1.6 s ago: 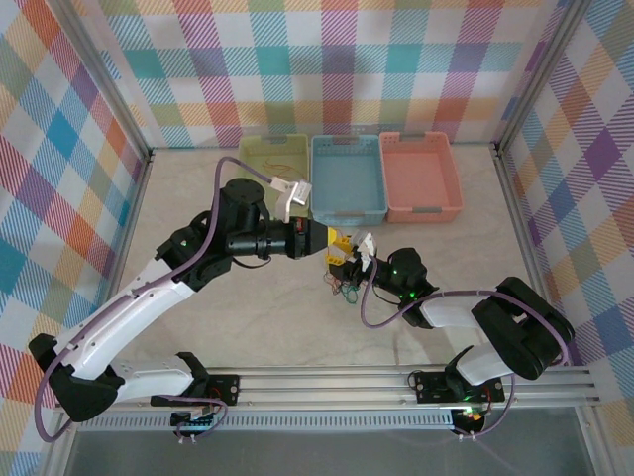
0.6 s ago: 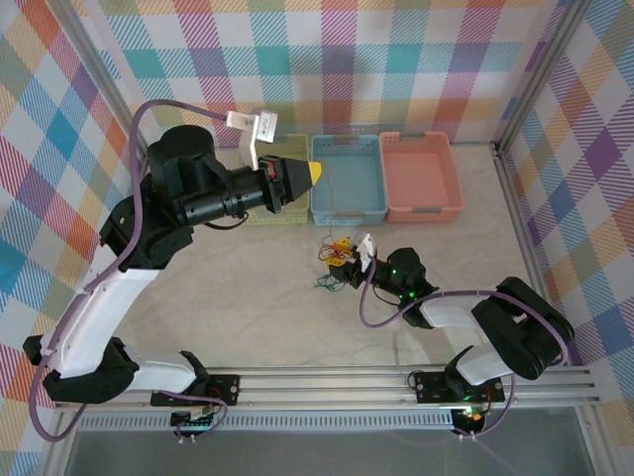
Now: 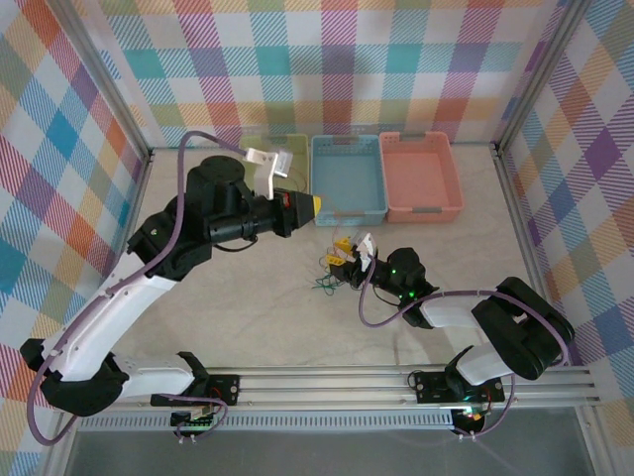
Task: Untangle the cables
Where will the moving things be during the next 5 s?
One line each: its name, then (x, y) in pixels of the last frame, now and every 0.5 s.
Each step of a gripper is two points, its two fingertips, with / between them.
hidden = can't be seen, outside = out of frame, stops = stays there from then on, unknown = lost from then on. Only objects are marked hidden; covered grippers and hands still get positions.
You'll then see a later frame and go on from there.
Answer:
orange cable: (332, 245) (326, 244) (321, 243) (321, 243) (315, 243) (303, 237) (289, 231) (282, 228) (291, 235) (306, 251) (309, 248)
robot's left gripper: (319, 201)/(319, 201) (314, 205)/(314, 205) (311, 211)/(311, 211) (313, 212)/(313, 212) (290, 217)/(290, 217) (257, 219)/(257, 219) (225, 217)/(226, 217) (196, 210)/(197, 210) (230, 214)/(231, 214) (249, 236)/(250, 236) (272, 221)/(272, 221)
robot's right gripper: (327, 256)/(336, 244) (327, 258)/(337, 246) (328, 257)/(338, 245) (328, 257)/(338, 245) (329, 256)/(339, 244) (338, 248)/(350, 239) (343, 246)/(356, 237) (345, 244)/(359, 236) (347, 242)/(361, 234) (348, 240)/(362, 233) (329, 253)/(342, 239)

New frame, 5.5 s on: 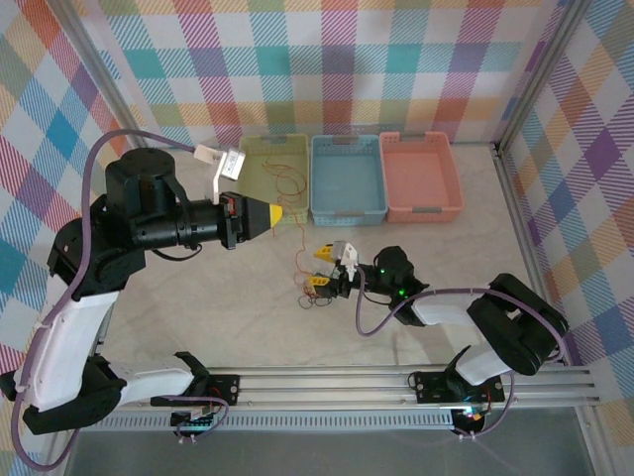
orange cable: (300, 256) (304, 255) (305, 221) (293, 211) (272, 202) (274, 204) (280, 247) (271, 274) (268, 282) stops
black cable: (313, 297) (317, 288) (335, 267) (343, 265) (350, 255) (359, 252) (333, 262) (329, 267) stops
green cable: (320, 292) (325, 288) (327, 277) (335, 267) (341, 260) (352, 268) (341, 272) stops
robot's left gripper: (280, 210)/(280, 210) (286, 209)/(287, 209) (291, 203)/(291, 203) (250, 197)/(250, 197) (194, 175)/(194, 175) (164, 161)/(164, 161) (192, 225)/(193, 225) (191, 260)/(222, 258) (254, 256)/(287, 257) (273, 255)/(298, 256) (281, 263)/(296, 263)
robot's right gripper: (308, 276)/(315, 255) (295, 247)/(306, 233) (313, 226)/(325, 218) (329, 235)/(341, 229) (346, 236)/(360, 233) (360, 234)/(374, 233) (338, 249)/(351, 242) stops

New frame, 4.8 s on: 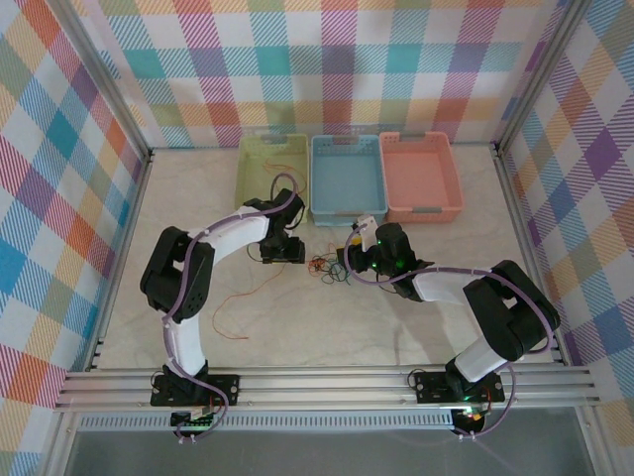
orange cable: (269, 284) (269, 284) (280, 282) (299, 281) (300, 284) (299, 284) (299, 284) (299, 283) (298, 280) (297, 278) (297, 274)
black cable: (329, 267) (329, 267) (325, 264) (318, 261) (317, 267) (316, 268) (316, 268) (317, 268) (317, 268) stops
green cable: (337, 272) (337, 272) (332, 271) (318, 274) (321, 279) stops
robot's left gripper: (278, 261)/(296, 261) (285, 264)/(295, 264) (294, 247)/(294, 247) (310, 257)/(310, 257) (307, 254)/(308, 255) (305, 253)/(306, 253) (307, 255)/(307, 255) (310, 258)/(310, 258) (310, 258)/(310, 258) (293, 251)/(293, 251) (279, 249)/(279, 249)
robot's right gripper: (338, 249)/(352, 242) (339, 249)/(352, 242) (337, 247)/(350, 239) (321, 253)/(331, 240) (321, 261)/(327, 251) (321, 263)/(326, 251) (319, 267)/(325, 254) (317, 266)/(321, 251) (315, 265)/(316, 262) (323, 266)/(323, 265) (338, 248)/(338, 248)

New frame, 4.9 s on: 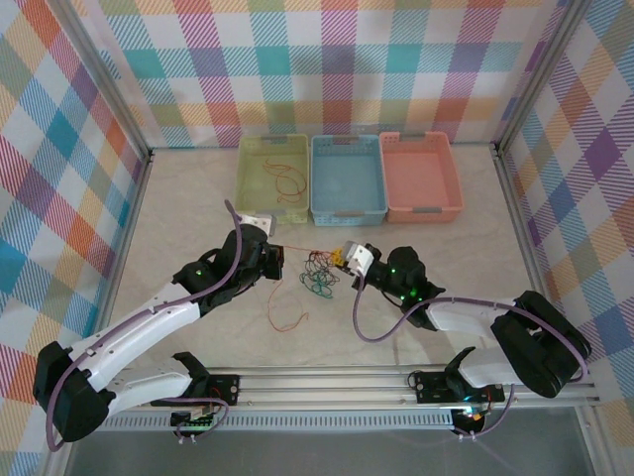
orange cable: (296, 276) (299, 270) (293, 273) (295, 275) (300, 279) (297, 273) (276, 264) (269, 230) (245, 205) (229, 166) (249, 132)
black cable: (318, 269) (332, 256) (328, 259) stops
green cable: (319, 283) (327, 272) (319, 264) stops
robot's left gripper: (279, 250)/(279, 250) (284, 248)/(284, 248) (278, 246)/(278, 246) (285, 248)/(286, 248) (295, 251)/(295, 251) (304, 254)/(304, 254) (257, 218)/(258, 218) (236, 193)/(237, 193) (214, 132)/(215, 132) (229, 74)/(229, 74) (229, 50)/(229, 49)
robot's right gripper: (334, 253)/(334, 253) (356, 233)/(358, 232) (368, 231)/(375, 227) (331, 256)/(338, 245) (309, 260)/(314, 245) (306, 250)/(310, 241) (318, 239)/(322, 233) (331, 232)/(337, 227) (343, 234)/(361, 225) stops

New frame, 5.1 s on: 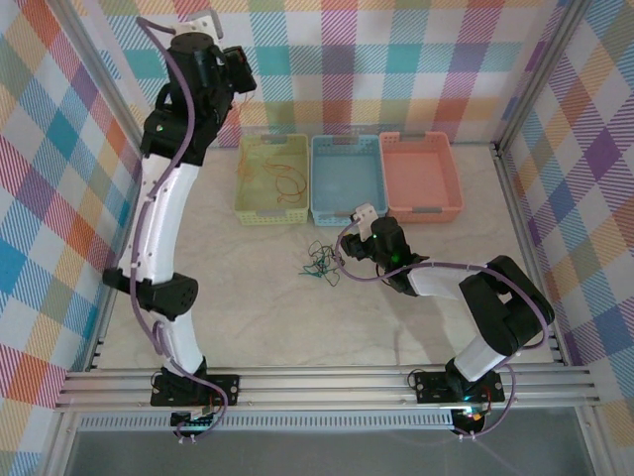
orange cable: (245, 139) (268, 152) (267, 168) (266, 180) stops
green cable: (316, 267) (316, 267) (316, 267) (316, 267) (316, 267) (316, 267) (317, 267) (317, 268) (320, 273) (322, 279) (323, 281)
robot's left gripper: (233, 52)/(234, 52) (252, 79)/(252, 78) (253, 120)/(253, 120) (257, 166)/(275, 159) (263, 190)/(280, 183) (287, 247)/(300, 243) (281, 235)/(294, 231) (280, 237)/(293, 233) (287, 234)/(296, 233) (307, 244)/(320, 245) (312, 247)/(324, 248)
robot's right gripper: (343, 233)/(362, 223) (342, 234)/(359, 224) (342, 234)/(359, 225) (339, 235)/(355, 225) (335, 237)/(350, 226) (322, 246)/(333, 235) (315, 246)/(326, 236) (320, 244)/(321, 244) (323, 244)/(324, 244) (325, 237)/(325, 236) (325, 237)/(325, 237)

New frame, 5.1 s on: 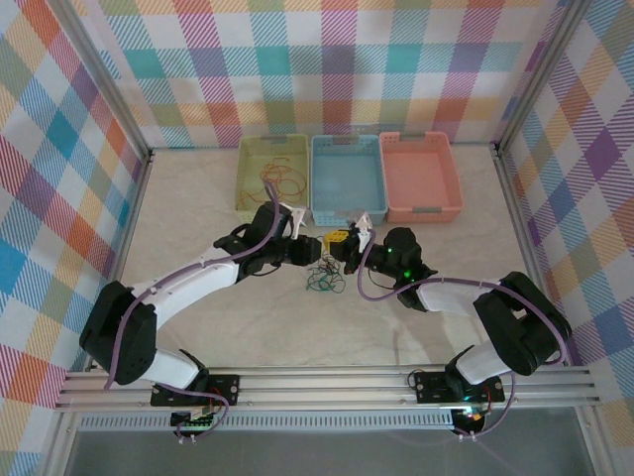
black cable: (326, 264) (323, 264) (310, 258) (309, 255) (309, 252) (308, 249) (308, 247) (311, 244) (322, 241) (307, 223) (289, 204)
green cable: (323, 281) (322, 283) (310, 277) (308, 287) (305, 298) (303, 308) (306, 313) (307, 308) (311, 296) (321, 279) (331, 264)
robot's left gripper: (311, 248)/(320, 249) (311, 246)/(311, 246) (308, 238)/(308, 238) (317, 247)/(317, 247) (325, 246)/(325, 246) (300, 223)/(300, 224) (296, 218)/(296, 218) (301, 212)/(302, 212) (319, 212)/(320, 213) (307, 190)/(308, 190) (251, 162)/(251, 162)
robot's right gripper: (324, 238)/(325, 238) (322, 243)/(322, 242) (316, 249)/(323, 239) (318, 244)/(327, 233) (328, 234)/(336, 228) (335, 232)/(343, 227) (320, 254)/(329, 242) (312, 272)/(316, 251) (307, 257)/(311, 245) (308, 242)/(311, 238) (316, 242)/(320, 239)

